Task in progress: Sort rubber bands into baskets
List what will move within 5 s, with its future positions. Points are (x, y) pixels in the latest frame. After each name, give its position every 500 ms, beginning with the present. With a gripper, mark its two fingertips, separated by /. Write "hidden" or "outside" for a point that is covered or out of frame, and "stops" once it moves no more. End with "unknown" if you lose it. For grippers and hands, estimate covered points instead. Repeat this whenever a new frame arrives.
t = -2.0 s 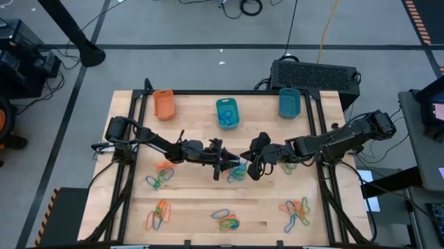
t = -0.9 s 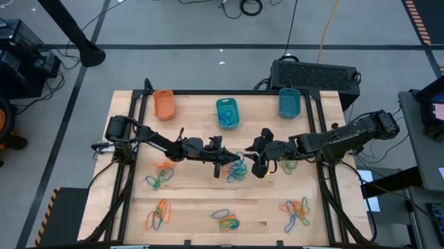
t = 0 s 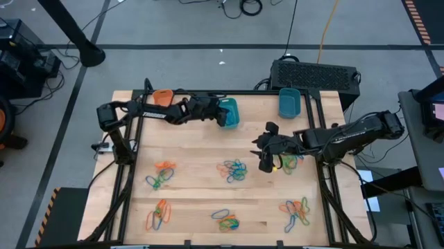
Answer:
blue rubber band: (232, 165) (232, 165) (232, 165) (232, 165) (232, 165) (232, 165) (232, 165) (232, 164) (230, 155) (228, 146) (228, 134)
robot's left gripper: (229, 110)/(229, 111) (227, 110)/(230, 112) (226, 110)/(229, 113) (224, 109)/(227, 111) (228, 150)/(229, 156) (230, 151)/(231, 157) (232, 156)/(233, 161) (232, 158)/(232, 162) (230, 156)/(230, 157) (225, 140)/(225, 140) (220, 106)/(220, 106)

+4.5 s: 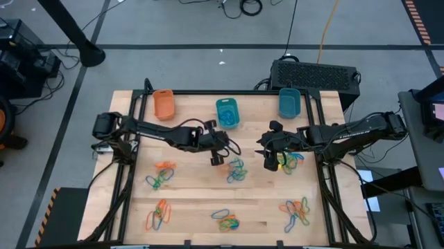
blue rubber band: (228, 146) (228, 134) (228, 122) (227, 115) stops
blue rubber band: (167, 174) (167, 174) (167, 174) (167, 174) (167, 174) (167, 174) (167, 174) hidden hidden hidden (207, 152)
robot's left gripper: (225, 140)/(225, 140) (220, 106)/(220, 106) (224, 106)/(224, 106) (225, 103)/(226, 106) (225, 105)/(227, 109) (214, 164)/(213, 169) (171, 170)/(171, 176) (169, 176)/(169, 181) (167, 177)/(167, 181) (173, 179)/(173, 179) (201, 166)/(201, 166)
robot's right gripper: (256, 151)/(257, 143) (255, 149)/(256, 141) (254, 133)/(258, 125) (254, 133)/(258, 125) (255, 134)/(258, 126) (252, 151)/(253, 143) (252, 159)/(253, 150) (254, 165)/(254, 156) stops

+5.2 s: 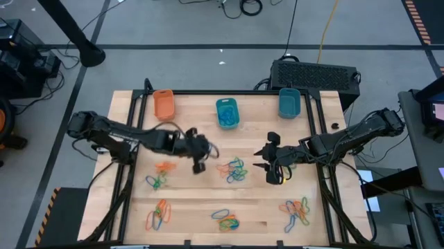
blue rubber band: (207, 152) (219, 131) (227, 117) stops
robot's left gripper: (211, 151)/(211, 151) (221, 117)/(221, 117) (227, 110)/(227, 110) (231, 109)/(232, 109) (229, 107)/(232, 109) (221, 118)/(223, 122) (231, 153)/(231, 159) (231, 176)/(229, 183) (233, 185)/(231, 192) stops
robot's right gripper: (254, 164)/(254, 155) (255, 140)/(259, 132) (255, 135)/(259, 128) (256, 132)/(259, 125) (256, 132)/(259, 125) (253, 145)/(255, 137) (280, 186)/(281, 179) (291, 213)/(292, 205) (299, 234)/(295, 225) (298, 231)/(294, 224) (293, 231)/(292, 229)

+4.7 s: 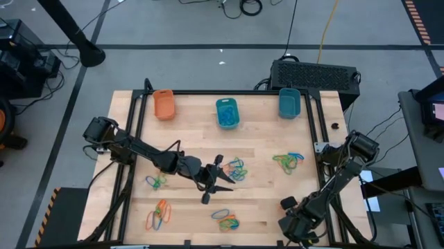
blue rubber band: hidden hidden hidden (262, 214) (252, 208) (242, 201) (241, 201) (241, 189) (232, 143) (227, 116) (227, 116)
robot's left gripper: (235, 183)/(233, 191) (235, 183)/(233, 190) (236, 184)/(234, 191) (242, 199)/(238, 206) (244, 202)/(241, 209) (244, 202)/(241, 208) (243, 204)/(243, 204) (241, 188)/(241, 188) (230, 123)/(230, 123) (226, 111)/(226, 111) (226, 109)/(227, 111)
robot's right gripper: (296, 230)/(293, 224) (296, 235)/(296, 234) (284, 232)/(284, 232) (259, 216)/(259, 216) (249, 209)/(249, 209) (245, 202)/(245, 202) (245, 202)/(245, 202) (244, 197)/(243, 188) (241, 175)/(242, 166) (246, 151)/(250, 144) (243, 151)/(247, 144)

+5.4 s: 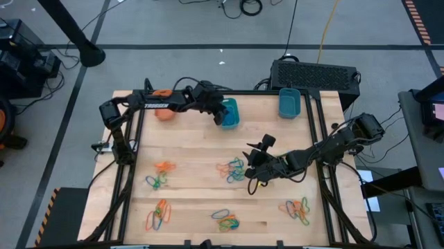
blue rubber band: (233, 176) (233, 176) (233, 176) (233, 176) (233, 176) (233, 176) (233, 175) (233, 175) (230, 143) (228, 115) (228, 116)
robot's left gripper: (226, 108)/(229, 113) (222, 142)/(223, 149) (231, 172)/(230, 180) (233, 181)/(232, 188) (231, 179)/(231, 186) (231, 176)/(231, 184) (232, 177)/(231, 184) (231, 176)/(231, 176) (229, 145)/(229, 145) (227, 113)/(227, 113) (228, 114)/(228, 114)
robot's right gripper: (243, 151)/(247, 144) (248, 160)/(250, 152) (260, 153)/(262, 145) (261, 153)/(263, 145) (261, 153)/(263, 145) (261, 154)/(264, 146) (261, 159)/(263, 150) (261, 159)/(263, 151) (258, 155)/(260, 147) (248, 145)/(252, 138) (248, 144)/(251, 137)

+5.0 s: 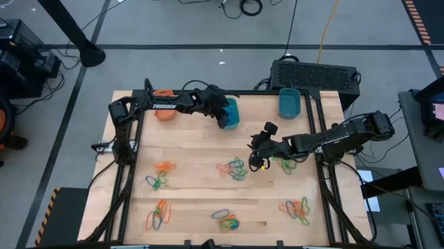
blue rubber band: (221, 214) (221, 214) (221, 214) (221, 214) (221, 214) (221, 214) (221, 214) (221, 214) (220, 195) (221, 144) (225, 111)
robot's left gripper: (228, 114)/(228, 114) (226, 110)/(228, 113) (216, 123)/(218, 127) (217, 177)/(216, 183) (217, 205)/(216, 210) (218, 211)/(217, 216) (217, 210)/(217, 215) (218, 213)/(217, 216) (222, 194)/(222, 194) (219, 135)/(219, 135) (220, 106)/(220, 106)
robot's right gripper: (248, 144)/(251, 137) (248, 144)/(251, 137) (248, 146)/(250, 139) (249, 177)/(248, 169) (245, 184)/(244, 176) stops

